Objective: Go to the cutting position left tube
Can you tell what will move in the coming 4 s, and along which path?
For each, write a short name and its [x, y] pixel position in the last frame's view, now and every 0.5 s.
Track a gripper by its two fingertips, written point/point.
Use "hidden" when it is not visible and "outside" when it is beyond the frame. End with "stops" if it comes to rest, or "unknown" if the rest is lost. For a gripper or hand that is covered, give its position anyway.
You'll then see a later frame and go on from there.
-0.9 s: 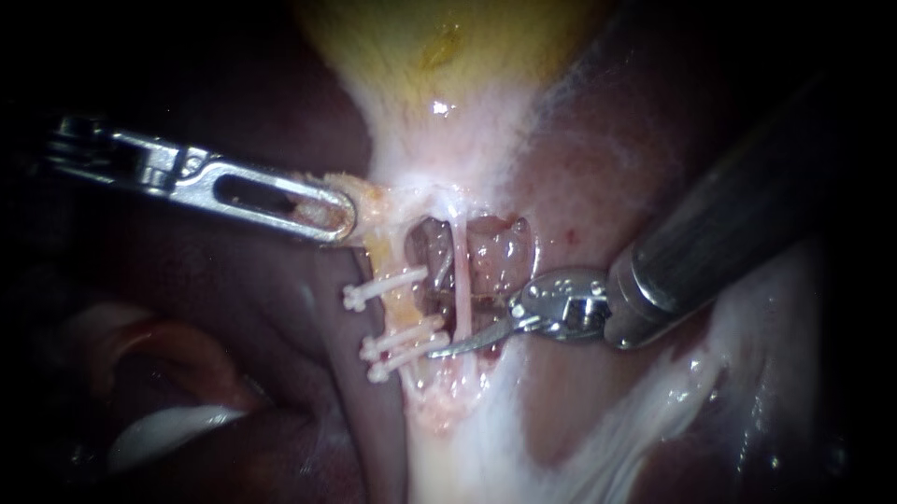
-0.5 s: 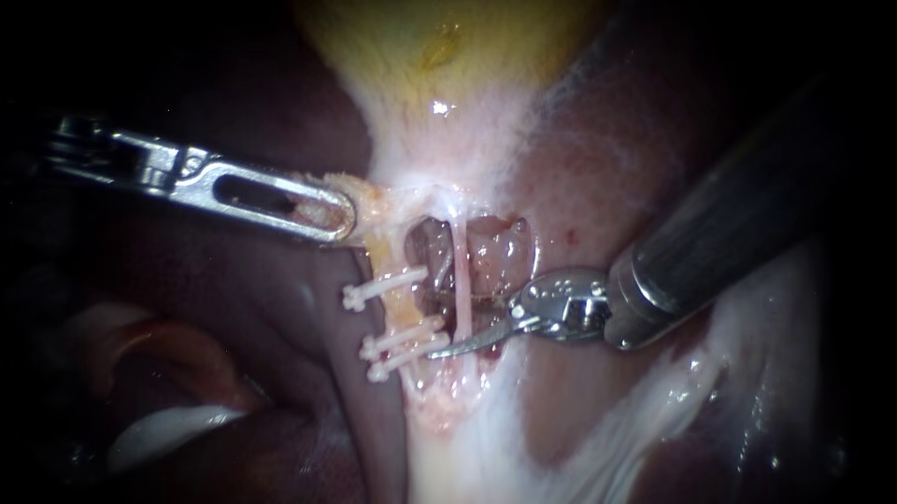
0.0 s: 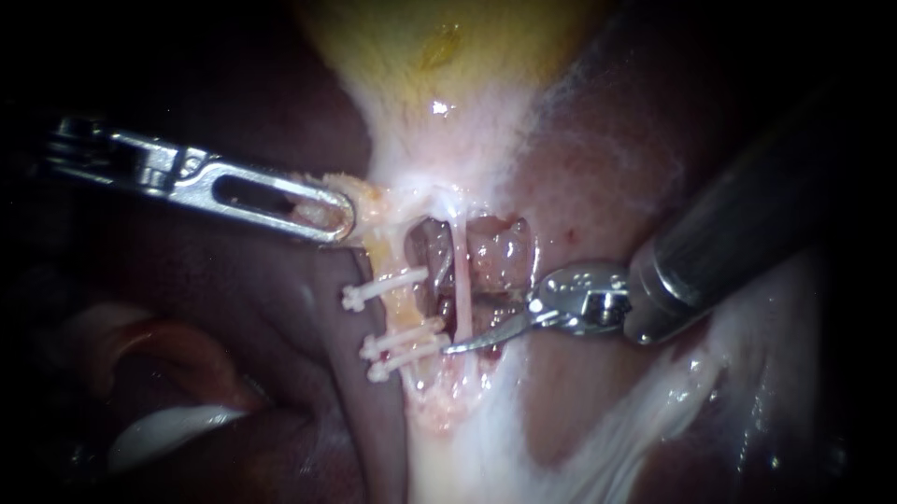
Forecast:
right gripper: [443, 350]/[453, 291] [461, 344]/[464, 279] [468, 342]/[466, 274] [458, 348]/[454, 281] [448, 353]/[442, 288] [426, 357]/[423, 294] [394, 359]/[400, 300] [366, 356]/[378, 302] [338, 352]/[357, 302]

